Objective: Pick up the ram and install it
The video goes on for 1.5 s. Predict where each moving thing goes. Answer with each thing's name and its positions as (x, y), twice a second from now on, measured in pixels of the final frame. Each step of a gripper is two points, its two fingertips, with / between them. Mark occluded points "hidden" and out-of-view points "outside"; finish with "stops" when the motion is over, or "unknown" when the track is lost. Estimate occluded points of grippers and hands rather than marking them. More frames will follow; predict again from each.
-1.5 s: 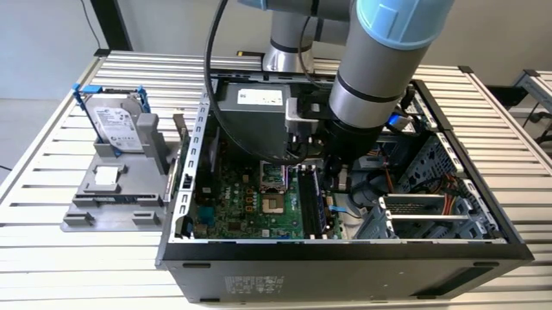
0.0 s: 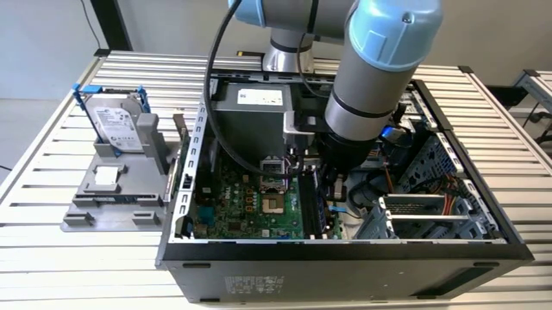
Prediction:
gripper: (322, 195)/(322, 195) (322, 195)/(322, 195) (324, 188)/(324, 188) (327, 180)/(327, 180)

